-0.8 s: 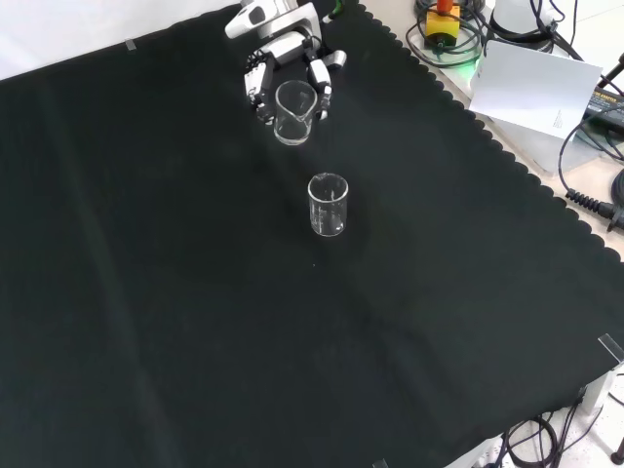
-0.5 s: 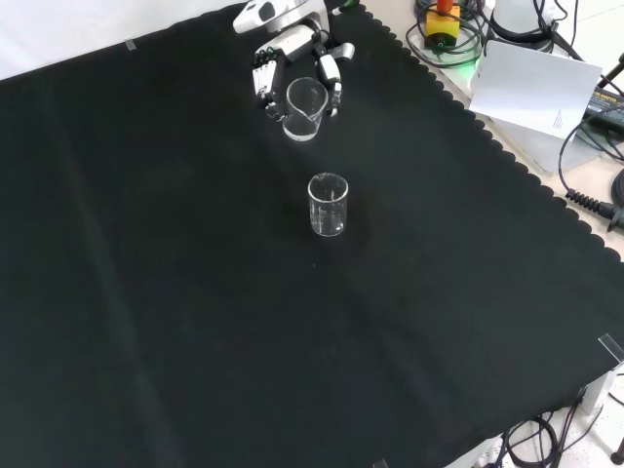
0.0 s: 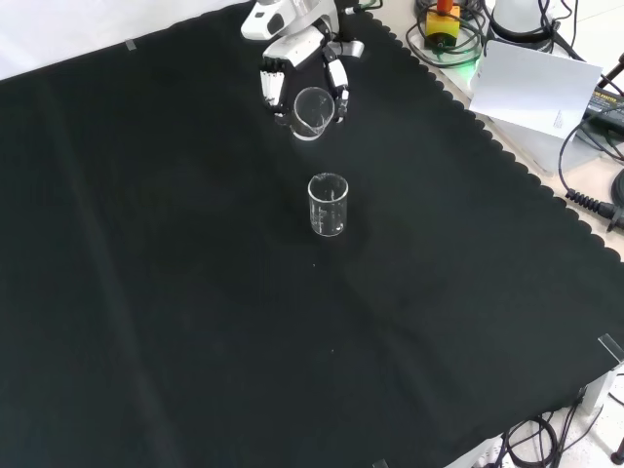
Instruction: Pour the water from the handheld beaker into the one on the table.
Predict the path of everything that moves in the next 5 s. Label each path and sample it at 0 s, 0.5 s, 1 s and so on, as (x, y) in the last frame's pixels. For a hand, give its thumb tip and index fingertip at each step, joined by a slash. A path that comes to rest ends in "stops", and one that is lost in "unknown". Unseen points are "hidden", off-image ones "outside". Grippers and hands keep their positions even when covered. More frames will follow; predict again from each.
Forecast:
clear glass beaker: (312, 113) (315, 121) (317, 131) (317, 140) (317, 143) (319, 145) (320, 147) stops
white five-fingered robot hand: (338, 118)/(286, 122) (342, 129)/(286, 131) (345, 137)/(287, 141) (347, 143)/(288, 151) (348, 143)/(289, 154) (351, 144)/(291, 157) (352, 145)/(292, 160) (351, 146)/(292, 162) (351, 146)/(292, 163) (353, 149)/(293, 166) (354, 150)/(294, 168)

